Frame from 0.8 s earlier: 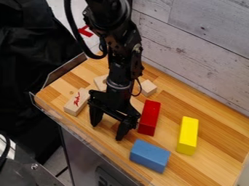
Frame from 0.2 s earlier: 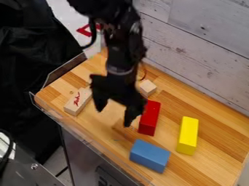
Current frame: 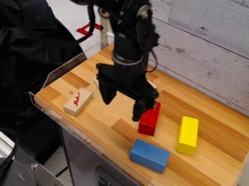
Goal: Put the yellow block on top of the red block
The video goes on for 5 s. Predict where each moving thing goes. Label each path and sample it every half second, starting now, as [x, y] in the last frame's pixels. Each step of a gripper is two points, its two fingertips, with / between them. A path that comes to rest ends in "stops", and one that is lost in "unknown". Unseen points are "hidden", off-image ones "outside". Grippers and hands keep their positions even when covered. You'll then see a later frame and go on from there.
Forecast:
yellow block: [188, 136] [188, 136] [188, 136] [188, 136] [188, 136] [191, 136] [188, 136] [182, 137] [170, 126] [153, 103] [152, 106]
black robot gripper: [107, 104]/[135, 120] [143, 102]/[173, 123] [166, 109]/[197, 128] [178, 117]/[209, 135] [184, 128]/[215, 144] [173, 128]/[204, 143] [168, 129]/[198, 143] [167, 134]/[192, 145] [159, 126]/[181, 134] [142, 104]/[164, 109] [142, 106]/[162, 113]

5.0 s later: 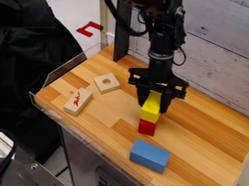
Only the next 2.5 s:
black robot gripper: [142, 106]/[162, 113] [140, 109]/[161, 115] [138, 112]/[162, 119] [128, 104]/[154, 114] [117, 97]/[146, 108] [107, 89]/[137, 103]

